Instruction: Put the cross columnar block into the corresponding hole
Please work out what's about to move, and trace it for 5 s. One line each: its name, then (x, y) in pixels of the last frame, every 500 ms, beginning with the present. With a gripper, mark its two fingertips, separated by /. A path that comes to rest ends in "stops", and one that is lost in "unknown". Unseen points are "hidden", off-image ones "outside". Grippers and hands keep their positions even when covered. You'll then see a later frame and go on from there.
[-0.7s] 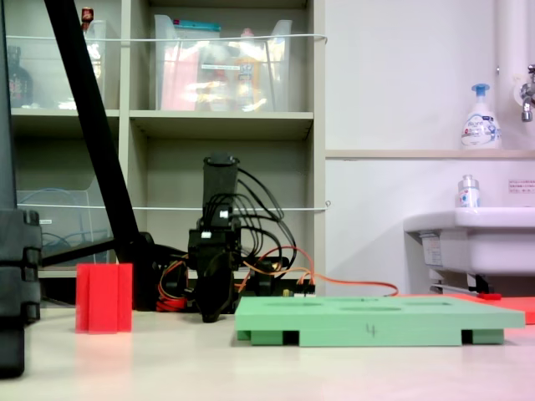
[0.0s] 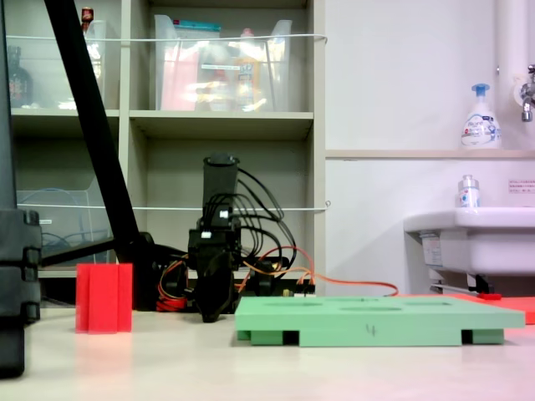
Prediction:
red cross-shaped block: (104, 298) (104, 298) (104, 298) (104, 298) (104, 298) (104, 298) (105, 298) (109, 297) (114, 293) (159, 272) (231, 241)
black robot gripper: (206, 320)/(212, 321) (178, 300)/(202, 320) (149, 281)/(192, 310) (119, 263)/(182, 287) (88, 244)/(172, 264) (63, 240)/(162, 257) (46, 257)/(151, 274) (58, 273)/(147, 278) (81, 276)/(152, 274) (131, 256)/(198, 259) (203, 227)/(269, 236)

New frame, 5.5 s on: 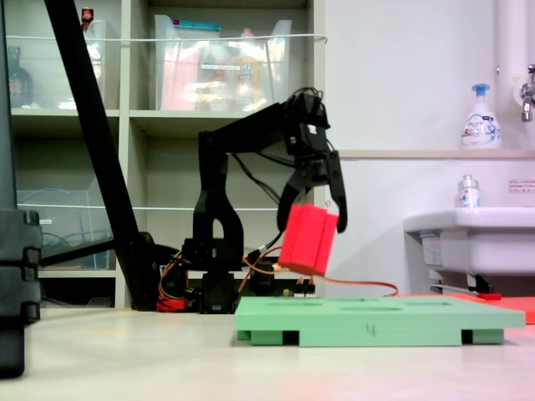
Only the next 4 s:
red cross-shaped block: (308, 240) (349, 265) (357, 267) (357, 275) (354, 287) (352, 295) stops
black robot gripper: (282, 230)/(342, 231) (320, 255)/(380, 255) (327, 260)/(388, 258) (328, 267)/(389, 267) (318, 264)/(392, 274) (288, 204)/(377, 222) (227, 103)/(278, 118) (174, 205)/(206, 238) (196, 303)/(206, 311)

